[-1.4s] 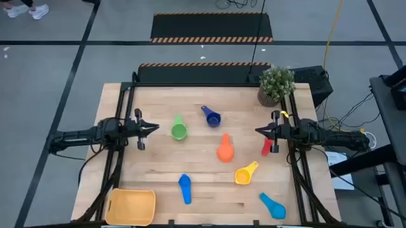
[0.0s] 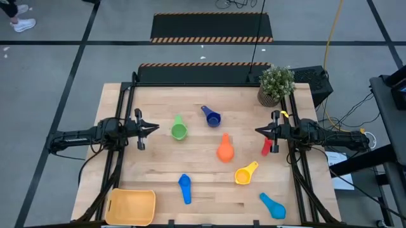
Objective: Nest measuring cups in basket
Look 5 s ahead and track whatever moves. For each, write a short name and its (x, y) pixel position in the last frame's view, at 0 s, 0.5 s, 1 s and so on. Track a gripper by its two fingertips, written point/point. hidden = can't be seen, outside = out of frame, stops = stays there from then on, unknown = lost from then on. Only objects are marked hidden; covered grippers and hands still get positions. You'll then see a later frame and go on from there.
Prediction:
robot's left gripper: (160, 126)/(160, 128) (160, 126)/(160, 128) (160, 126)/(160, 128) (160, 126)/(160, 128) (160, 126)/(160, 128) (159, 126)/(160, 128) (158, 124)/(158, 125) (156, 112)/(157, 114) (168, 98)/(169, 100) (187, 92)/(188, 93) (197, 104)/(198, 105)
robot's right gripper: (254, 131)/(254, 131) (254, 131)/(254, 131) (254, 131)/(254, 131) (254, 131)/(254, 131) (254, 131)/(254, 131) (254, 131)/(254, 131) (254, 131)/(254, 131) (254, 131)/(254, 131) (259, 125)/(259, 125) (260, 125)/(260, 125) (260, 137)/(260, 137)

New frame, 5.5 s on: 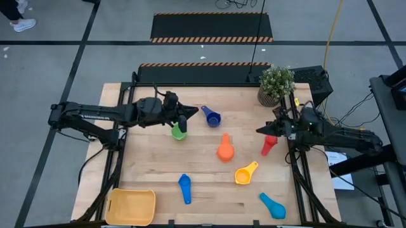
robot's left gripper: (198, 109)/(199, 110) (204, 116)/(205, 117) (209, 133)/(210, 134) (218, 152)/(218, 153) (222, 157)/(223, 159) (221, 155)/(222, 156) (223, 155)/(224, 156) (222, 154)/(222, 155) (219, 152)/(220, 153) (218, 151)/(219, 152) (215, 154)/(216, 155)
robot's right gripper: (254, 132)/(254, 132) (235, 123)/(235, 123) (229, 126)/(231, 125) (225, 131)/(227, 130) (228, 135)/(230, 133) (229, 131)/(232, 127) (226, 136)/(229, 132) (225, 138)/(227, 134) (224, 140)/(225, 136) (224, 139)/(225, 138) (224, 137)/(224, 137)

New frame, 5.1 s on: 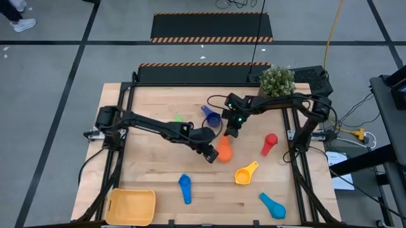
orange measuring cup: (224, 150) (223, 142) (225, 134) (226, 126) (224, 113) (220, 106) (211, 98) (208, 95) (208, 104) (209, 115) (210, 120)
robot's left gripper: (214, 153)/(215, 154) (206, 133)/(207, 134) (202, 120)/(203, 120) (201, 110)/(202, 110) (189, 101)/(190, 100) (175, 82)/(175, 82) (177, 86)/(176, 84) (186, 99)/(185, 89) (193, 103)/(190, 90) (193, 110)/(192, 101) (192, 113)/(192, 105)
robot's right gripper: (224, 135)/(224, 135) (226, 125)/(226, 125) (232, 119)/(232, 119) (236, 109)/(236, 109) (242, 99)/(242, 99) (242, 94)/(242, 94) (231, 92)/(231, 92) (229, 96)/(229, 96) (231, 110)/(231, 110) (230, 119)/(230, 119) (232, 123)/(232, 123)

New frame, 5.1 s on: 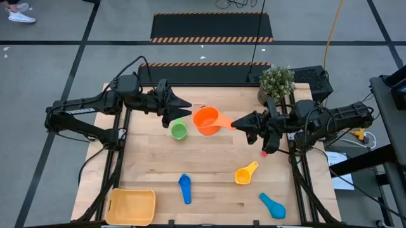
orange measuring cup: (210, 121) (208, 121) (209, 119) (206, 122) (206, 121) (206, 118) (206, 119) (206, 118) (206, 117) (207, 117) (206, 112)
robot's left gripper: (192, 112)/(192, 105) (192, 112)/(192, 106) (192, 113)/(192, 107) (192, 112)/(192, 107) (191, 113)/(191, 108) (191, 114)/(191, 108) (191, 114)/(191, 108) (191, 111)/(191, 111) (191, 110)/(191, 110) (192, 110)/(192, 110) (190, 104)/(190, 104)
robot's right gripper: (232, 124)/(232, 124) (229, 125)/(229, 125) (230, 124)/(230, 124) (227, 126)/(227, 126) (227, 125)/(227, 125) (227, 124)/(227, 124) (227, 124)/(227, 124) (227, 124)/(227, 124) (227, 124)/(227, 124) (225, 125)/(226, 118) (224, 123)/(226, 109)

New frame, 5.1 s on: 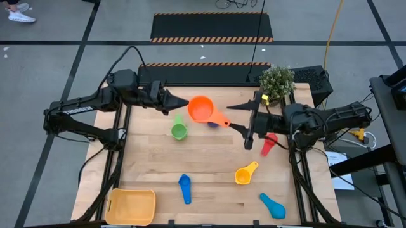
orange measuring cup: (206, 111) (200, 107) (194, 105) (194, 109) (201, 115) (202, 129) (208, 142) (213, 150) (215, 156) stops
robot's left gripper: (189, 103)/(189, 103) (184, 99)/(184, 99) (177, 96)/(177, 96) (176, 100)/(176, 101) (186, 111)/(186, 111) (187, 125)/(187, 125) (197, 141)/(197, 141) (204, 148)/(204, 148) (203, 153)/(204, 153) (200, 158)/(201, 157) (196, 158)/(200, 157)
robot's right gripper: (225, 120)/(228, 106) (227, 121)/(230, 106) (230, 118)/(234, 105) (241, 110)/(246, 98) (248, 97)/(255, 86) (247, 102)/(252, 90) stops

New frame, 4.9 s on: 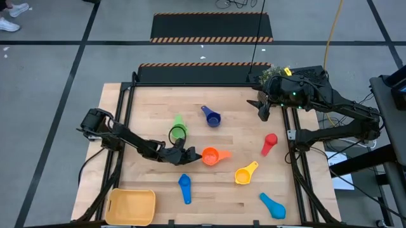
robot's left gripper: (197, 159)/(201, 157) (188, 154)/(193, 152) (179, 146)/(184, 144) (176, 146)/(182, 143) (164, 134)/(170, 131) (163, 120)/(169, 117) (172, 118)/(179, 116) (173, 119)/(180, 118) (180, 121)/(185, 120) (186, 120)/(186, 120) (191, 118)/(191, 118)

